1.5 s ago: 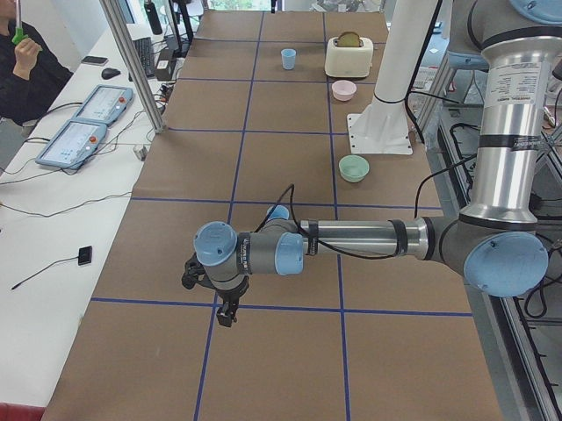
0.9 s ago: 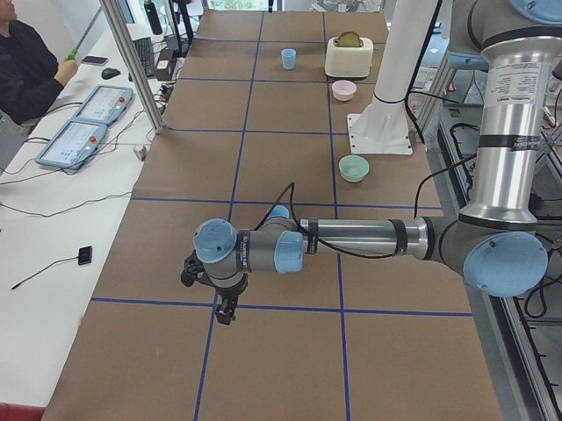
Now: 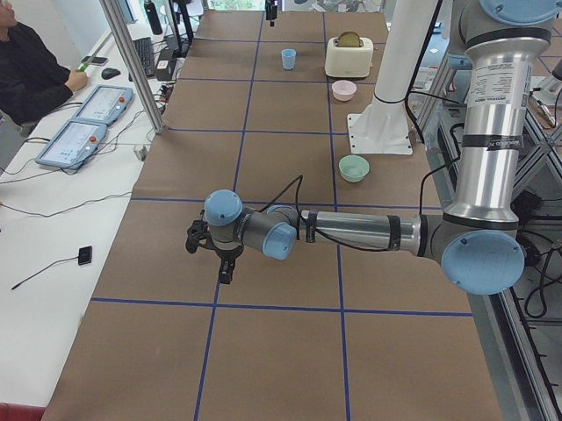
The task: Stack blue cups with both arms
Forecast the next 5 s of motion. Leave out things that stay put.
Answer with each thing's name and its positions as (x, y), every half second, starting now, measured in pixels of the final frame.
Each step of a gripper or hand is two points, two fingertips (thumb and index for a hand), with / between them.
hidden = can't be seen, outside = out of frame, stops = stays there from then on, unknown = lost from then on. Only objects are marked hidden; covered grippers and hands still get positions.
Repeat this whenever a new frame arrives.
light blue cup: (278, 219) (278, 219) (278, 219) (278, 219) (278, 219) (278, 219) (278, 219) (278, 219) (278, 219) (275, 212) (269, 193)
person's hand: (80, 71)/(87, 75) (85, 71)/(93, 75) (90, 70)/(99, 74) (96, 69)/(106, 73) (107, 66)/(118, 69) (106, 67)/(118, 72) stops
robot's left gripper: (229, 279)/(236, 252) (239, 250)/(242, 225) (252, 233)/(254, 209) (263, 229)/(266, 206) (270, 230)/(273, 208) (276, 231)/(278, 211) (279, 229)/(280, 212) (279, 229)/(280, 213) (279, 231)/(280, 219) (279, 223)/(279, 222) (277, 217)/(277, 216)
robot's right gripper: (272, 26)/(269, 20) (276, 33)/(271, 27) (282, 37)/(276, 31) (286, 42)/(280, 35) (286, 45)/(280, 38) (285, 46)/(279, 39) (285, 48)/(279, 40) (287, 53)/(281, 45) stops

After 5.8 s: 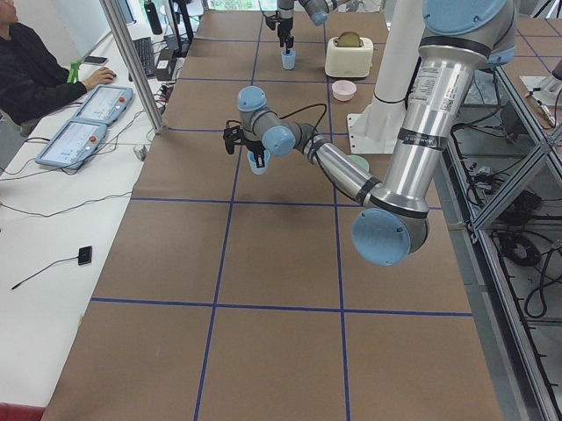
light blue cup: (258, 161) (257, 146) (255, 131) (257, 124) (261, 119) (262, 122) stops
light blue cup: (288, 59) (288, 59) (288, 59) (280, 55) (271, 51) (265, 47) (259, 44) (262, 54) (263, 62) hidden hidden
robot's left gripper: (260, 167)/(260, 167) (257, 143)/(257, 143) (256, 135)/(256, 134) (263, 125)/(263, 124) (262, 124)/(262, 124) (264, 126)/(264, 125) (265, 128)/(265, 127) (261, 127)/(261, 115) (251, 134)/(250, 116) (248, 147)/(251, 129) (248, 151)/(251, 134)
robot's right gripper: (288, 54)/(282, 47) (287, 55)/(285, 52) (286, 54)/(286, 54) (282, 53)/(281, 52) (270, 47)/(270, 46) (260, 40)/(260, 40) (258, 38)/(258, 38) (257, 41)/(257, 41) (262, 60)/(262, 60) (260, 82)/(260, 82) (260, 94)/(260, 94)

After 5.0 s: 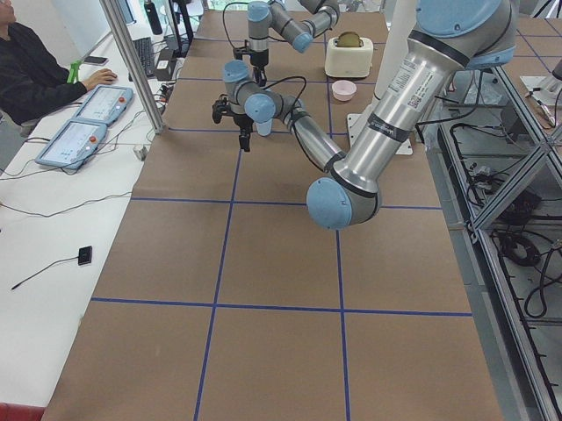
robot's left gripper: (248, 151)/(251, 134) (248, 153)/(251, 135) (248, 154)/(251, 136) (248, 154)/(251, 136) (247, 155)/(250, 137) (240, 157)/(244, 139) (225, 180)/(234, 161) (212, 214)/(225, 194) (205, 246)/(220, 223) (214, 265)/(227, 241) (221, 279)/(233, 253)
robot's right gripper: (260, 94)/(260, 94) (261, 101)/(261, 101) (262, 103)/(262, 103) (263, 104)/(262, 103) (262, 104)/(258, 95) (251, 94)/(248, 85) (238, 80)/(236, 70) (231, 55)/(229, 46) (238, 30)/(235, 22) (250, 18)/(249, 10) (259, 14)/(259, 6)

